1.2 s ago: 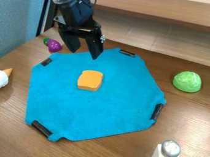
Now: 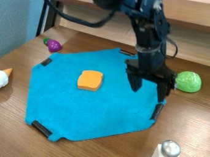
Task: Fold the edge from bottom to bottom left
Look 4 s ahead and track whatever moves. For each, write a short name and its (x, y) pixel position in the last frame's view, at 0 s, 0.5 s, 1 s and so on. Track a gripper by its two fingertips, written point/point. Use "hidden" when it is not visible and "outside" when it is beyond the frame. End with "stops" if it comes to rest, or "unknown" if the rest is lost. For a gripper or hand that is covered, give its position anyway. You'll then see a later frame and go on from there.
blue cloth with black tabs: (92, 95) (92, 95) (92, 95) (91, 96) (85, 94) (79, 90) (75, 90) (72, 91) (70, 91)
orange toy bread slice: (90, 81) (90, 81) (91, 81) (94, 83) (98, 85) hidden hidden hidden hidden
black robot gripper: (135, 91)/(160, 102) (141, 106)/(164, 116) (145, 112)/(160, 120) (148, 108)/(154, 111) (134, 81)/(139, 83) (97, 64)/(101, 66) (68, 62)/(73, 64) (57, 68)/(63, 70) (47, 70)/(63, 73)

